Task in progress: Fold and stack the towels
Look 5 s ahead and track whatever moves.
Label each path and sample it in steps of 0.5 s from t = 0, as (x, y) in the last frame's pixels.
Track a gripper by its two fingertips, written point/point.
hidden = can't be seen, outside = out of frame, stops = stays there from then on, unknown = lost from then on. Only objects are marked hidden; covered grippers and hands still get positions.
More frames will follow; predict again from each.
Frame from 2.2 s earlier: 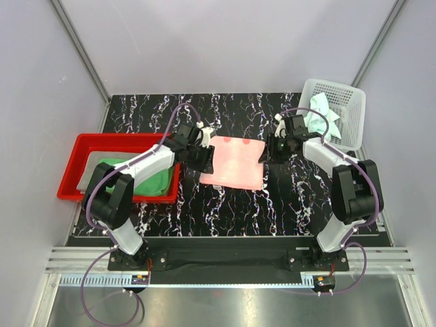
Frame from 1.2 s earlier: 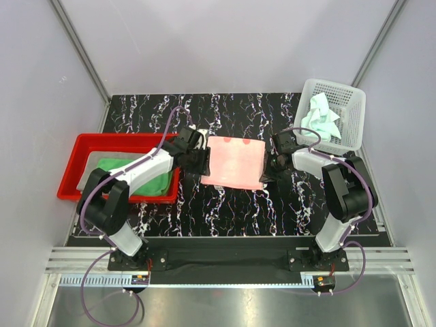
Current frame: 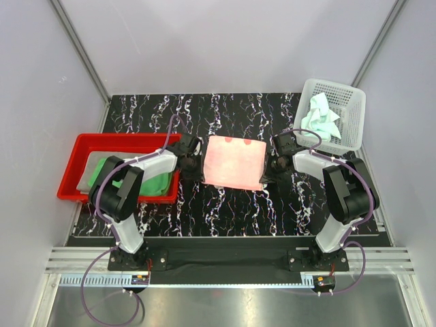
robot's left gripper: (202, 180)/(204, 180) (202, 179)/(202, 179) (204, 176)/(206, 176) (207, 177)/(207, 177) (209, 185)/(209, 185) (209, 185)/(209, 185) (209, 185)/(209, 185) (211, 182)/(211, 182) (211, 189)/(211, 188) (209, 190)/(215, 189) (204, 180)/(213, 181)
robot's right gripper: (261, 182)/(261, 182) (262, 180)/(262, 180) (263, 174)/(263, 174) (265, 176)/(265, 176) (267, 178)/(267, 178) (267, 184)/(268, 185) (267, 185)/(267, 185) (268, 182)/(268, 182) (269, 182)/(269, 182) (267, 182)/(272, 183) (271, 188)/(271, 188)

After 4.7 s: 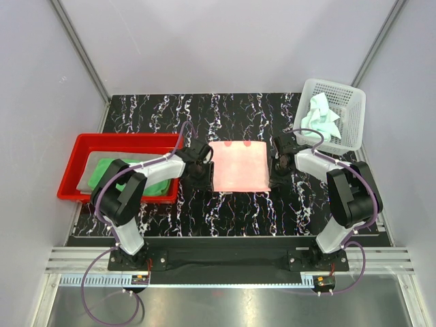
robot's left gripper: (206, 190)/(213, 190) (208, 167)/(217, 168) (209, 132)/(217, 135) (212, 141)/(218, 145) (211, 143)/(217, 148) (212, 141)/(215, 143) (212, 142)/(216, 145) (213, 144)/(213, 144) (213, 139)/(213, 139) (212, 142)/(212, 142) (214, 154)/(214, 154)
robot's right gripper: (270, 186)/(270, 186) (270, 190)/(276, 191) (259, 150)/(267, 148) (265, 150)/(271, 147) (265, 149)/(268, 147) (266, 148)/(266, 148) (265, 144)/(265, 144) (263, 144)/(263, 144) (263, 142)/(263, 142) (265, 139)/(265, 139) (270, 154)/(270, 154)

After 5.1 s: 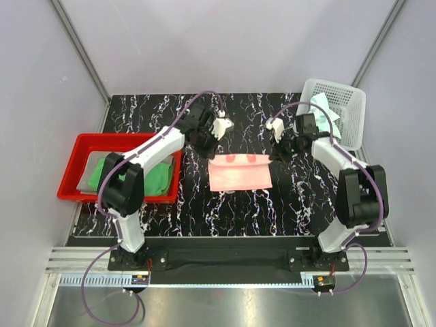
robot's left gripper: (214, 157)/(214, 157) (215, 182)/(215, 182) (216, 175)/(219, 179) (216, 189)/(219, 191) (216, 179)/(221, 182) (213, 187)/(219, 188) (208, 177)/(216, 178) (203, 182)/(211, 182) (204, 180)/(213, 180) (207, 183)/(214, 183) (213, 181)/(213, 181)
robot's right gripper: (270, 158)/(270, 158) (270, 175)/(270, 175) (267, 168)/(272, 165) (266, 188)/(266, 188) (263, 175)/(263, 175) (259, 183)/(259, 183) (245, 177)/(245, 177) (246, 182)/(246, 182) (263, 189)/(263, 189) (262, 183)/(262, 183) (261, 176)/(261, 176)

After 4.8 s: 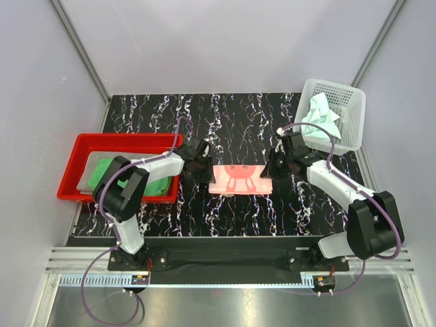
pink patterned towel: (240, 179) (233, 180) (205, 176) (174, 171) (144, 173) (140, 176) stops
pale mint towel: (321, 119) (321, 119) (321, 119) (321, 119) (321, 119) (321, 119) (321, 119) (320, 119) (321, 106) (263, 174) (249, 188)
robot's left gripper: (211, 182)/(215, 182) (207, 180)/(207, 180) (184, 172)/(184, 172) (145, 167)/(145, 167) (108, 170)/(117, 170) (105, 142)/(123, 139) (160, 144)/(183, 148) (179, 147)/(197, 153) (175, 135)/(192, 145) (177, 143)/(195, 149) (193, 159)/(211, 162)
robot's right gripper: (261, 176)/(261, 176) (262, 176)/(262, 176) (260, 175)/(260, 175) (259, 175)/(259, 175) (258, 175)/(258, 175) (261, 165)/(268, 166) (305, 109)/(324, 118) (312, 121)/(317, 124) (326, 83)/(326, 83) (280, 150)/(282, 150) (269, 175)/(285, 183)

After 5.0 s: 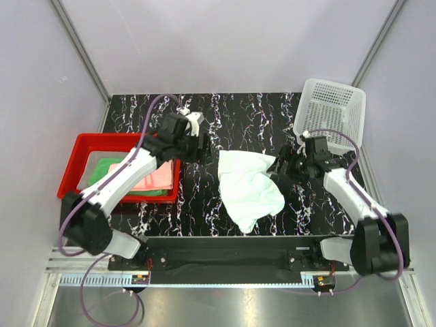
pale mint towel: (249, 189) (249, 189) (249, 189) (249, 189) (249, 189) (248, 189) (251, 158) (250, 137) (253, 173) (253, 168) (241, 155)
robot's left gripper: (195, 157)/(212, 160) (209, 145)/(221, 147) (209, 157)/(219, 158) (215, 153)/(223, 153) (219, 153)/(222, 153) (220, 154)/(220, 154) (211, 119)/(211, 119) (205, 111)/(205, 111) (204, 127)/(204, 127) (209, 104)/(209, 104) (206, 110)/(206, 110)
robot's right gripper: (268, 172)/(285, 180) (272, 160)/(278, 163) (274, 158)/(274, 158) (273, 158)/(273, 158) (273, 158)/(273, 158) (270, 157)/(270, 157) (280, 110)/(280, 110) (298, 110)/(298, 110) (315, 129)/(315, 129) (278, 99)/(278, 99) (264, 103)/(264, 103)

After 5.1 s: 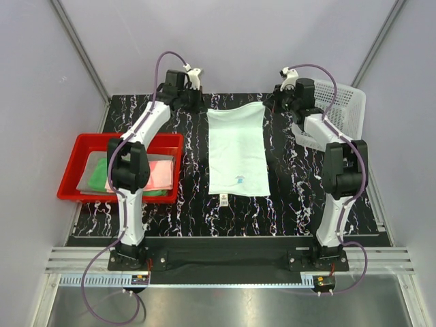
pale mint towel: (238, 151) (238, 165) (239, 170) (241, 174) stops
robot's left gripper: (207, 110)/(207, 110) (209, 142)/(209, 142) (208, 168)/(208, 168) (207, 182)/(209, 183) (204, 184)/(211, 185) (208, 192)/(213, 193) (210, 194)/(214, 194) (212, 193)/(212, 193) (211, 191)/(213, 191) stops
robot's right gripper: (264, 104)/(264, 104) (271, 131)/(271, 131) (272, 166)/(272, 166) (272, 183)/(272, 184) (271, 190)/(277, 193) (271, 192)/(273, 193) (271, 193)/(273, 194) (271, 193)/(271, 193) (271, 193)/(271, 193) (271, 188)/(271, 188) (270, 186)/(270, 186)

